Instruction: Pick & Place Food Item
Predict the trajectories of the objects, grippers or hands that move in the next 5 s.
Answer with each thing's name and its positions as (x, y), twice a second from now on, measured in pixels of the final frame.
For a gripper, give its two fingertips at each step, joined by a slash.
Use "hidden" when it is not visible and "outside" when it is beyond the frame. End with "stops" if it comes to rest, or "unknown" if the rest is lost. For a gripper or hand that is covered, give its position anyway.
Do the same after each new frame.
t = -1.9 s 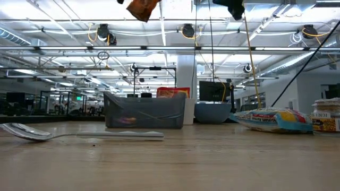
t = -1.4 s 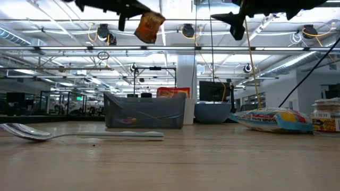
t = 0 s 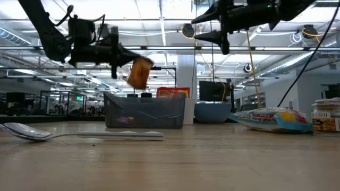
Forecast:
orange taco mix packet: (140, 73) (159, 28) (162, 28) (161, 29) (162, 28) (162, 29) (162, 29) (163, 28) stops
robot's left gripper: (141, 56)/(141, 56) (154, 11)/(154, 11) (158, 9)/(158, 9) (159, 9)/(159, 9) (159, 9)/(159, 9) (159, 10)/(159, 10) (159, 10)/(159, 10) (162, 9)/(161, 3) (157, 15)/(156, 3) (164, 14)/(163, 2) (163, 20)/(163, 8)
robot's right gripper: (192, 24)/(194, 37) (172, 38)/(176, 48) (171, 23)/(174, 33) (175, 1)/(175, 13) (171, 3)/(171, 16) (170, 11)/(170, 22) (170, 17)/(170, 17) (170, 17)/(170, 17) (171, 14)/(171, 14) stops

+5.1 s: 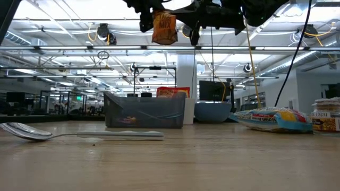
orange taco mix packet: (165, 28) (165, 28) (162, 32) (159, 35) (155, 41) (149, 57) (142, 72) (135, 87) (128, 96) (125, 101) (126, 105)
robot's left gripper: (163, 22)/(163, 10) (166, 20)/(166, 10) (166, 12)/(166, 12) (165, 14)/(165, 14) (154, 25)/(154, 25) (145, 42)/(145, 42) (140, 56)/(140, 56) (136, 73)/(136, 73) (129, 82)/(129, 82) (127, 88)/(127, 88) (128, 92)/(128, 92)
robot's right gripper: (171, 13)/(171, 13) (171, 14)/(171, 14) (171, 14)/(171, 14) (172, 12)/(171, 16) (177, 10)/(176, 26) (178, 22)/(178, 36) (178, 28)/(179, 41) (179, 35)/(180, 48) stops

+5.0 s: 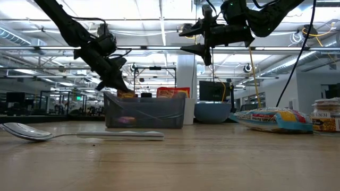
orange taco mix packet: (126, 105) (134, 105) (137, 105) (141, 106) (143, 105) stops
robot's left gripper: (128, 92)/(128, 92) (136, 91)/(136, 91) (141, 88)/(141, 88) (143, 89)/(143, 89) (146, 91)/(146, 91) (146, 91)/(147, 90) (148, 87)/(151, 84) (145, 75)/(149, 71) (135, 48)/(138, 42) (125, 5)/outside outside
robot's right gripper: (179, 36)/(180, 48) (179, 36)/(180, 48) (179, 36)/(180, 48) (179, 36)/(180, 48) (179, 36)/(180, 48) (179, 36)/(180, 48) (179, 36)/(180, 48) (179, 35)/(180, 48) (178, 37)/(179, 50) (177, 35)/(177, 50) (180, 23)/(177, 40)

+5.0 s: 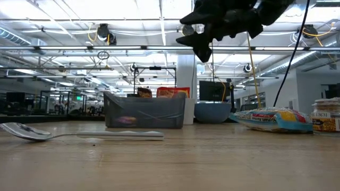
metal spoon: (81, 134) (81, 134) (81, 134) (81, 134) (81, 134) (81, 134) (81, 134) (79, 134) (91, 116) (121, 70) (150, 24)
robot's left gripper: outside (108, 3)/outside (66, 47)/(61, 32) (73, 94)/(69, 84) (77, 111)/(74, 104) (80, 126)/(76, 119) (73, 144)/(69, 141) (63, 147)/(62, 147) (88, 124)/(88, 123) (117, 71)/(117, 70) (148, 22)/(148, 21)
robot's right gripper: (180, 23)/(177, 40) (196, 18)/(189, 40) (197, 25)/(193, 47) (197, 25)/(193, 47) (197, 26)/(193, 47) (196, 27)/(192, 48) (197, 28)/(193, 49) (197, 28)/(193, 49) (196, 28)/(193, 50) (206, 11)/(197, 32) outside/(191, 8)

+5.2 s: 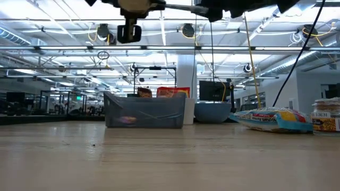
metal spoon: (162, 6) (163, 4) (164, 3) (165, 5) (166, 9) (167, 13) (172, 16) (182, 17) (189, 18) hidden hidden
robot's left gripper: (163, 5)/(163, 4) outside (161, 3)/(161, 1) (161, 4)/(161, 3) (161, 5)/(161, 3) (166, 17)/(167, 10) (172, 23)/(174, 8) (153, 23)/(155, 13) (150, 12)/(153, 2) outside outside
robot's right gripper: (201, 3)/(191, 10) (195, 13)/(189, 17) (192, 6)/(186, 10) (191, 6)/(188, 8) (192, 11)/(191, 11) (191, 15)/(190, 15) (192, 17)/(192, 17) (209, 21)/(209, 21) (202, 4)/(203, 5) outside/(194, 1) outside

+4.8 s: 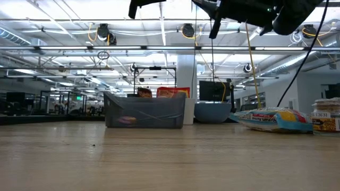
robot's right gripper: outside outside outside outside outside outside/(187, 3) outside/(181, 7) outside/(180, 8) (179, 3)/(177, 12) (178, 4)/(178, 6) outside/(177, 1)

